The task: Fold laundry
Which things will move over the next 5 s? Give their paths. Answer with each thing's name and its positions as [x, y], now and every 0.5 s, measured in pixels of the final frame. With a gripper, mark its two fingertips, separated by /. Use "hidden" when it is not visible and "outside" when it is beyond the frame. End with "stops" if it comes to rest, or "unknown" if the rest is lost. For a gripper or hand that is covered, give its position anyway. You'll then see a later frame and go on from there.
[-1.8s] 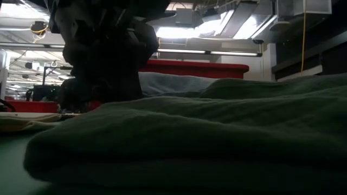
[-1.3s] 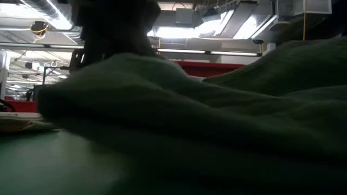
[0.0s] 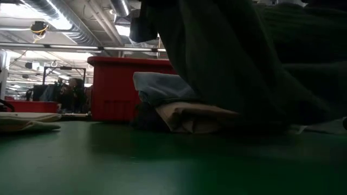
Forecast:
dark green folded garment: [260, 57] [244, 40] [228, 22] [217, 31] [211, 43] [212, 47] [212, 54] [210, 61] [210, 63] [211, 63] [211, 69]
left gripper: [182, 19]/[178, 24] [181, 10]/[177, 15] [180, 2]/[177, 5] [181, 8]/[177, 12] [182, 17]/[178, 22] [180, 20]/[176, 27] [174, 32]/[166, 40] [165, 48]/[155, 52] [161, 54]/[152, 58] [162, 54]/[152, 59] [157, 53]/[148, 57]
right gripper: [290, 14]/[293, 19] [270, 9]/[273, 14] [251, 4]/[253, 9] [233, 13]/[236, 18] [220, 23]/[224, 29] [221, 27]/[226, 32] [232, 37]/[237, 41] [244, 48]/[248, 52] [253, 53]/[257, 57] [254, 53]/[259, 57] [269, 62]/[274, 67]

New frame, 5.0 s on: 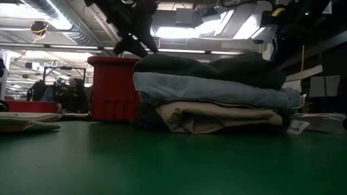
left gripper: [157, 53]/[148, 57] [151, 40]/[146, 48] [162, 54]/[155, 60] [153, 81]/[146, 81] [153, 51]/[149, 57] [163, 56]/[157, 59] [163, 71]/[157, 73] [163, 64]/[157, 67] [163, 53]/[157, 57] [136, 25]/[130, 29] [111, 8]/[106, 12]
right gripper: [269, 62]/[274, 67] [248, 38]/[257, 43] [234, 60]/[240, 61] [250, 77]/[258, 79] [241, 61]/[246, 63] [229, 60]/[233, 60] [247, 72]/[252, 73] [238, 68]/[244, 69] [223, 60]/[228, 61] [233, 68]/[239, 69] [236, 68]/[242, 69]

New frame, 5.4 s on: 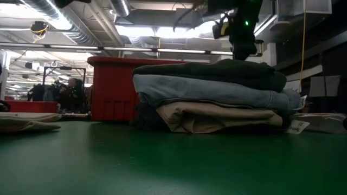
left gripper: [92, 0]/[88, 3] [83, 1]/[83, 11] [83, 1]/[83, 11] [90, 0]/[89, 9] outside outside [99, 3]/[76, 29] [87, 14]/[66, 44] [89, 22]/[68, 51] [92, 30]/[71, 56] [93, 41]/[72, 64]
right gripper: [235, 64]/[240, 64] [222, 49]/[227, 54] [245, 73]/[254, 76] [228, 38]/[235, 42] outside outside [273, 34]/[285, 41] [283, 46]/[298, 57] [282, 48]/[298, 59] [281, 50]/[299, 60] [279, 51]/[299, 61]

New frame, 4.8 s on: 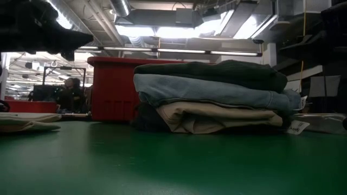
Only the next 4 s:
left gripper: [94, 38]/[73, 61] [93, 46]/[72, 68] stops

